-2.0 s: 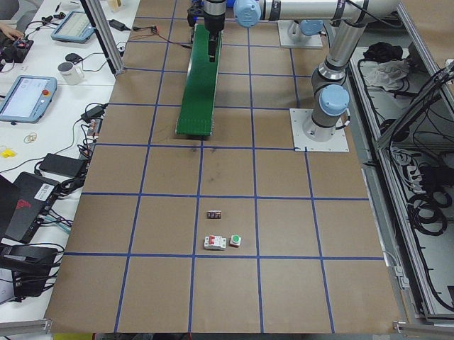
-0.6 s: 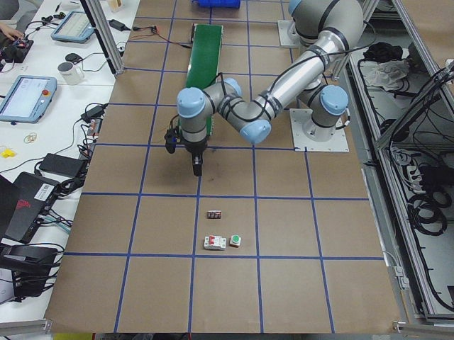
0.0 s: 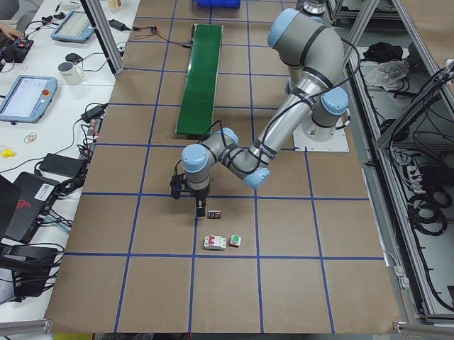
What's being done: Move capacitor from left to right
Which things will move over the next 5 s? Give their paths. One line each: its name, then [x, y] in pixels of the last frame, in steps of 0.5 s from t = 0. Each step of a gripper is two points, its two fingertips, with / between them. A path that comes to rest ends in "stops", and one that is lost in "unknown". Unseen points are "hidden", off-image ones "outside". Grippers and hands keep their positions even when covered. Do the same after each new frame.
small dark cylindrical capacitor: [214, 215] [214, 215] [214, 214] [202, 178] [190, 141] [178, 106] [184, 113] [186, 111] [189, 110] [192, 109] [193, 102]
robot's left gripper: [203, 213]/[202, 194] [210, 220]/[209, 202] [214, 218]/[213, 209] [213, 206]/[213, 198] [183, 153]/[185, 147] [176, 110]/[179, 105] [182, 116]/[185, 111] [187, 124]/[189, 119] [190, 111]/[193, 99] [202, 81]/[205, 68] [206, 75]/[210, 62]
robot's right gripper: outside outside outside outside outside outside outside outside outside outside [208, 6]/outside

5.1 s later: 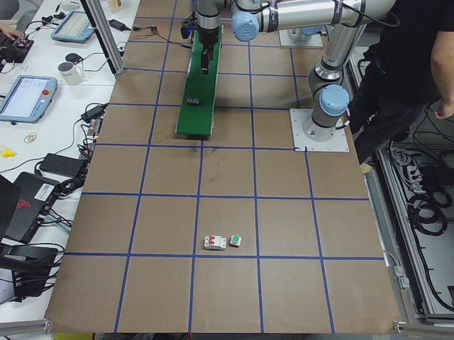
small dark cylindrical capacitor: [193, 101] [194, 95] [195, 88] [196, 81] [197, 76] [198, 70] [199, 65] [200, 60] [201, 55] hidden hidden
robot's right gripper: [207, 10]/[208, 2] [206, 30]/[207, 22] [205, 32]/[207, 23] [206, 35]/[207, 28] stops

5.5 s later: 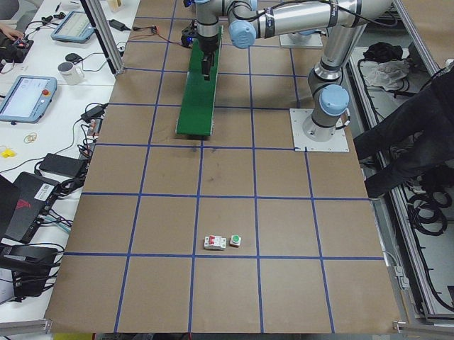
robot's right gripper: [205, 35]/[207, 31] [205, 35]/[207, 31] [206, 35]/[207, 31] [207, 33]/[207, 31] [202, 23]/[203, 20] outside outside outside outside outside outside

